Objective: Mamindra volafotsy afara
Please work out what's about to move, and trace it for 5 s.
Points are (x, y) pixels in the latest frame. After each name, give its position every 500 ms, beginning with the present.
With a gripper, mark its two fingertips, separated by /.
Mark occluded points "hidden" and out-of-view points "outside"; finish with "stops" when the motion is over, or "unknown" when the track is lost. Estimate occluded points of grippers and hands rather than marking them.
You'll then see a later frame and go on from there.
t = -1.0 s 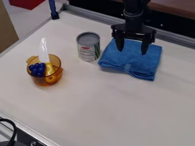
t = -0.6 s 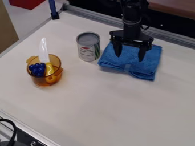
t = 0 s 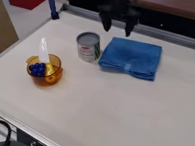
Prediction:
green bean tin can: (88, 46) (88, 46) (88, 46) (88, 47) (87, 51) (84, 57) (85, 68) (90, 78) (99, 89) (113, 100) (130, 109)
black robot gripper: (107, 31)/(127, 37) (96, 22)/(115, 25) (86, 23)/(104, 26) (77, 30)/(95, 32) (79, 42)/(97, 43) (76, 48)/(96, 49) (76, 58)/(98, 58) (78, 68)/(101, 66) (84, 81)/(107, 74) (96, 96)/(119, 87) (111, 105)/(135, 94)

